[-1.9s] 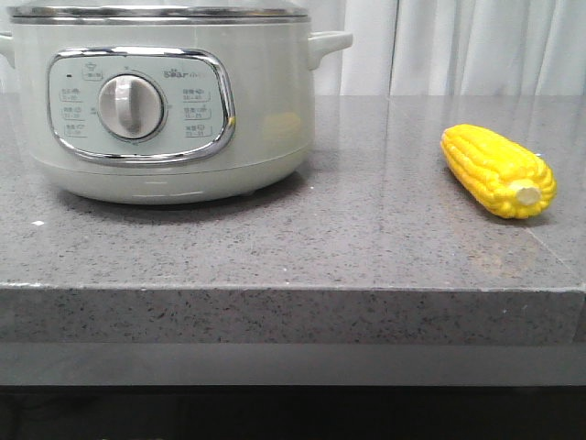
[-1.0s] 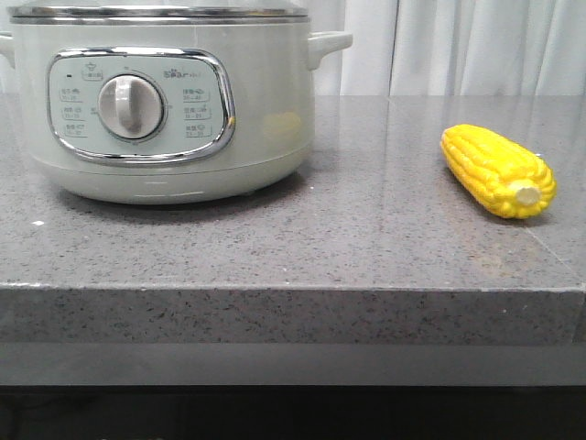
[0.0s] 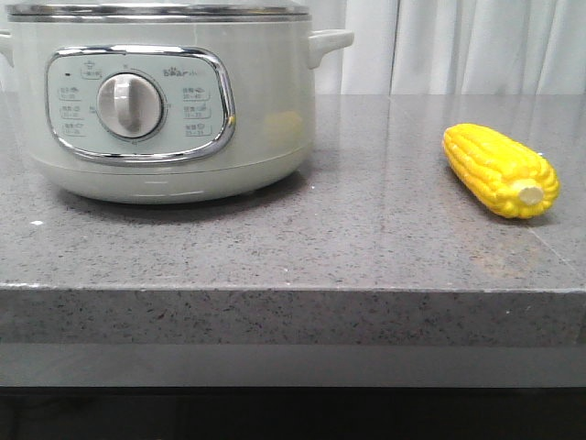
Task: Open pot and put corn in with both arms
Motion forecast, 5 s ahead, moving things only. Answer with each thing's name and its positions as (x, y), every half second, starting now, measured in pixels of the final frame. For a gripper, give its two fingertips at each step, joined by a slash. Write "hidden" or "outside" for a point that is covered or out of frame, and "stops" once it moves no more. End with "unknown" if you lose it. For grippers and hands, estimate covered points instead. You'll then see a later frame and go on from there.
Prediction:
robot's right gripper: outside outside outside outside outside outside outside outside outside outside (480, 120)/(539, 132)

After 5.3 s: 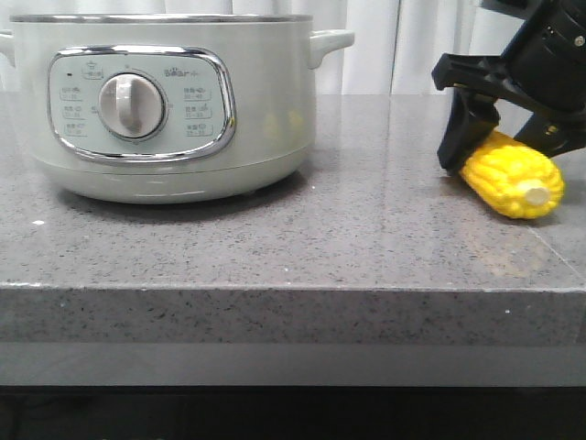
robot's right gripper: (468, 154)/(515, 165) (432, 34)/(467, 43) outside (186, 5)/(235, 17) outside outside outside outside outside stops

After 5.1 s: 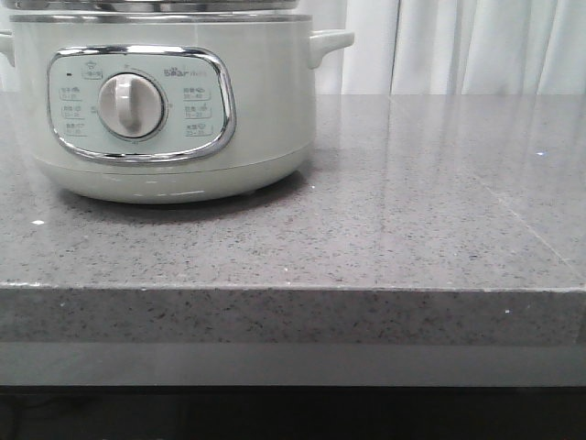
glass pot lid with metal rim: (150, 2) (154, 2) (156, 3) (160, 6) stops

